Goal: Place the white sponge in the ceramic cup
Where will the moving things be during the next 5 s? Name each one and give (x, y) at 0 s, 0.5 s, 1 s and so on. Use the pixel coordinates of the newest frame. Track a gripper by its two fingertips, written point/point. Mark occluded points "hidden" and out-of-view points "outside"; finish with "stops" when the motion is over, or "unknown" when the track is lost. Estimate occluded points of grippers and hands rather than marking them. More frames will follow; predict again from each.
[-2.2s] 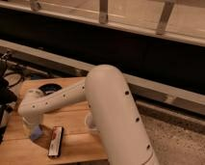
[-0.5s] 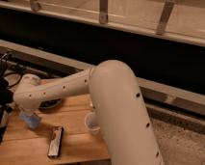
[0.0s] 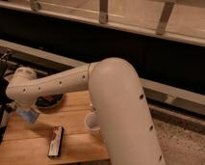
pale blue-white sponge: (28, 115) (28, 116) (31, 113) (34, 110) (36, 107) (39, 104) (42, 103) (44, 104) (46, 105) (48, 106) (50, 107)
robot's right gripper: (24, 113)/(32, 105) (22, 115)/(33, 105) (27, 110)/(28, 109) (32, 111)/(33, 110) (32, 100)/(34, 99) (43, 95)/(44, 94) (40, 95)/(41, 94) (44, 96)/(45, 95) (48, 98)/(49, 97) (49, 99)/(50, 98) (51, 100)/(52, 99)

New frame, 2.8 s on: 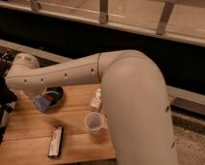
pale blue-white sponge: (41, 103) (43, 104) (45, 105) (47, 106) (49, 107) (52, 108) (54, 109) (56, 109) (58, 110) (60, 111) (62, 112)
robot's right gripper: (40, 96)/(41, 95) (44, 96)/(46, 95) (47, 97)/(48, 96) (46, 98)/(48, 97) (51, 99)/(52, 98) (55, 102)/(56, 101) (57, 103)/(59, 102) (58, 104)/(60, 103) (60, 105)/(61, 104) stops

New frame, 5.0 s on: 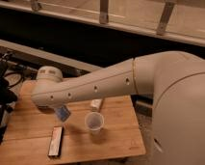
pale blue-white sponge: (62, 112) (64, 112) (67, 112) (69, 112) (71, 112) (73, 113) (76, 113) (78, 113) (80, 113) (83, 113) (83, 112)
robot's right gripper: (61, 105)/(63, 104) (72, 97)/(73, 96) (72, 98)/(73, 97) (73, 98)/(74, 98) (74, 99)/(76, 98) (75, 98)/(77, 98) (84, 96)/(86, 96) (84, 98)/(86, 98) (86, 101)/(87, 101) (85, 103)/(86, 102) (84, 103)/(86, 102)

